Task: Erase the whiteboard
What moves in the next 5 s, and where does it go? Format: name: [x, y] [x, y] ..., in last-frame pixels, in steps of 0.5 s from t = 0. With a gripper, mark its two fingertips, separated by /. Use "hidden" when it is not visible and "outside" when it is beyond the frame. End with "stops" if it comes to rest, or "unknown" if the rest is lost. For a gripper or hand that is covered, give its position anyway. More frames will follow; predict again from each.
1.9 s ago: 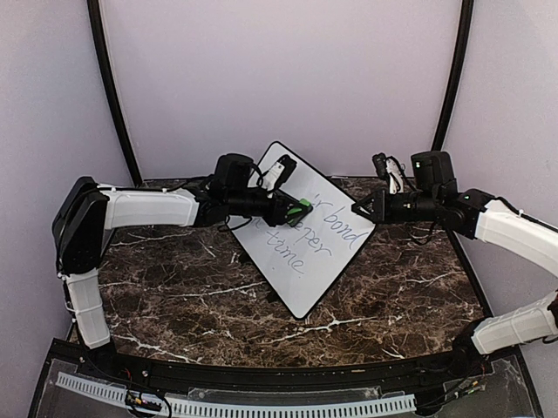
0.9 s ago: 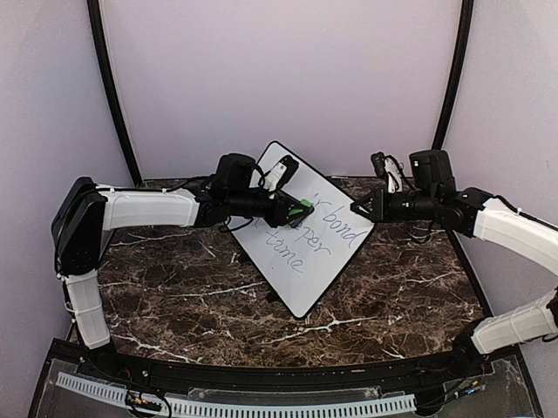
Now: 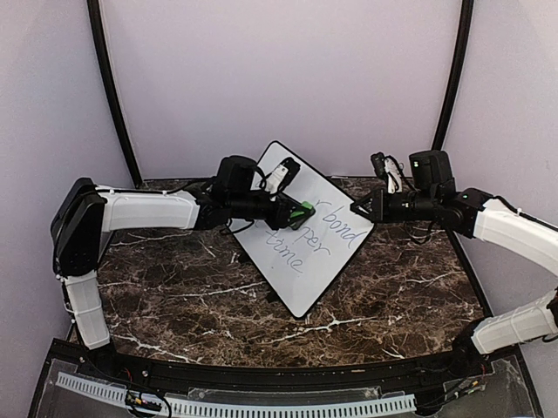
green and black eraser: [301, 215] [302, 216] [303, 218] [315, 204] [312, 211] [319, 200] [320, 201] [321, 202] [313, 214] stops
robot's left gripper: [303, 210]/[308, 214] [314, 192]/[319, 196] [306, 214]/[311, 218] [321, 193]/[326, 197] [312, 210]/[317, 216] [324, 195]/[328, 200] [314, 212]/[318, 217] [326, 196]/[330, 201] [315, 210]/[319, 215] [323, 195]/[328, 200] [313, 208]/[318, 213]

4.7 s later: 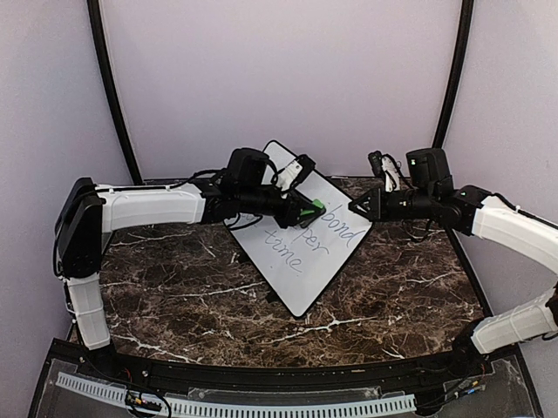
green and black eraser: [310, 212] [314, 208] [315, 206] [316, 207] [314, 211] [318, 216] [322, 221] [324, 216] [326, 211] [318, 219] [313, 222]
robot's left gripper: [313, 208]/[318, 213] [321, 197]/[326, 202] [314, 207]/[319, 212] [323, 196]/[328, 200] [315, 210]/[320, 215] [328, 203]/[332, 208] [327, 213]/[331, 219] [325, 215]/[330, 221] [334, 197]/[339, 203] [314, 217]/[319, 223] [318, 207]/[323, 212]

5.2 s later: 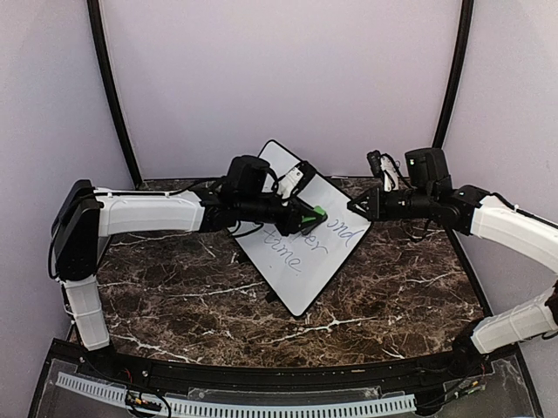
green and black eraser: [312, 220] [315, 217] [312, 228] [322, 227] [319, 237] [317, 242] [319, 241] [332, 223] [328, 230] [325, 239] [325, 244]
robot's left gripper: [314, 215]/[319, 220] [311, 221]/[316, 226] [314, 225]/[319, 230] [323, 223]/[328, 228] [321, 232]/[326, 237] [330, 220]/[335, 225] [325, 227]/[329, 233] [333, 217]/[338, 222] [328, 228]/[333, 233] [339, 216]/[344, 221] [326, 238]/[331, 243]

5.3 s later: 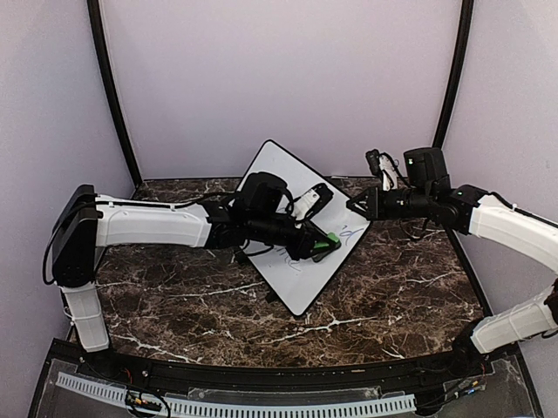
green and black eraser: [325, 246] [332, 236] [327, 240] [336, 231] [341, 235] [342, 241] [333, 250] [339, 242] [340, 234] [335, 233] [342, 223]
robot's left gripper: [327, 239]/[332, 244] [340, 220]/[345, 225] [328, 233]/[333, 238] [339, 224]/[344, 230] [330, 244]/[335, 250] [349, 226]/[355, 232] [329, 247]/[335, 253] [346, 228]/[352, 233] [349, 221]/[355, 226] [329, 233]/[335, 239] [343, 213]/[349, 218]

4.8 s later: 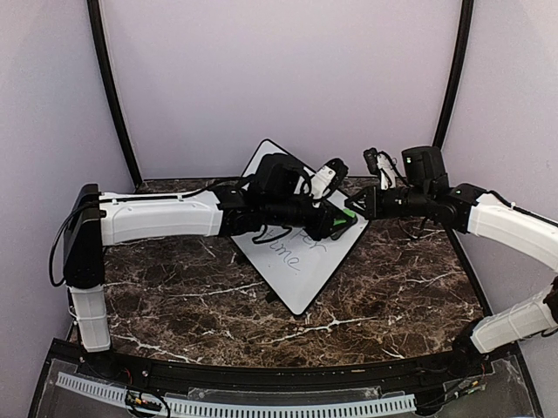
green and black eraser: [342, 223] [343, 222] [343, 228] [338, 251] [337, 243] [334, 230] [335, 226] [338, 223] [339, 229] [341, 229] [332, 236]
robot's left gripper: [342, 215]/[348, 220] [344, 217]/[350, 222] [346, 221]/[352, 227] [342, 243]/[347, 250] [337, 231]/[344, 238] [335, 219]/[342, 226] [336, 215]/[342, 223] [342, 213]/[348, 220] [343, 219]/[349, 227] [343, 220]/[349, 228] [338, 222]/[344, 229]

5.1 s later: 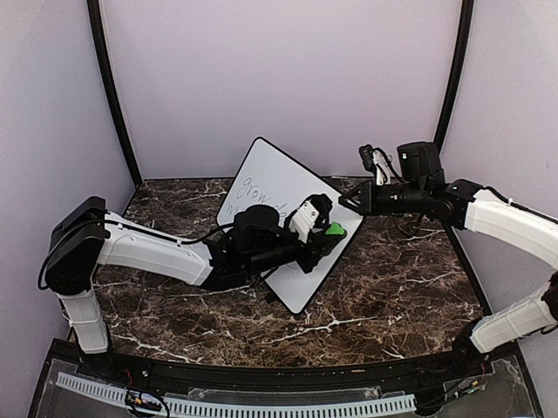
green and black eraser: [330, 238] [314, 212] [246, 177] [233, 178] [234, 190] [229, 203] [222, 194] [216, 184] [217, 218] [217, 260] [229, 270]
whiteboard with black rim: [288, 223] [287, 223] [282, 222] [281, 224] [281, 230] stops
robot's left gripper: [331, 228]/[337, 235] [324, 207]/[331, 213] [236, 169]/[243, 171] [235, 170]/[241, 173] [236, 184]/[242, 187] [229, 204]/[235, 207] [214, 170]/[220, 172] [215, 173]/[221, 175] [213, 220]/[220, 221] [216, 263]/[223, 264] [224, 276]/[232, 277]
robot's right gripper: [339, 201]/[340, 201] [338, 200]/[339, 200] [332, 199]/[332, 199] [332, 198]/[333, 198] [333, 207]/[334, 207] [335, 209]/[335, 209] [326, 220]/[333, 220] [315, 198]/[327, 201] [309, 193]/[320, 196] stops

